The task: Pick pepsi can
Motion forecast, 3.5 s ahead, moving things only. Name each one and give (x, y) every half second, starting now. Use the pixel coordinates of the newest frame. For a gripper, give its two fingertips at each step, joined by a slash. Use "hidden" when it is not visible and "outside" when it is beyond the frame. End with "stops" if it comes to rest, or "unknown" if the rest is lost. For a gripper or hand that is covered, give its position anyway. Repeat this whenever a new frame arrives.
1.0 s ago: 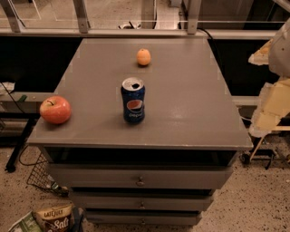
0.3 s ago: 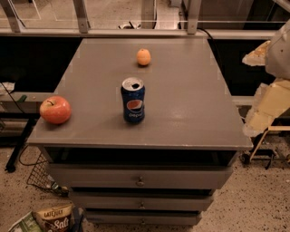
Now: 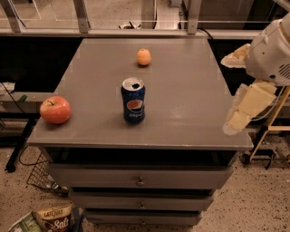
robot gripper: (227, 131)/(222, 62) (195, 129)/(192, 64) (168, 121)/(173, 62) (149, 114)/(160, 61) (141, 115)/(152, 67) (132, 116)/(143, 72) (128, 112)/(138, 78) (127, 107)/(135, 82)

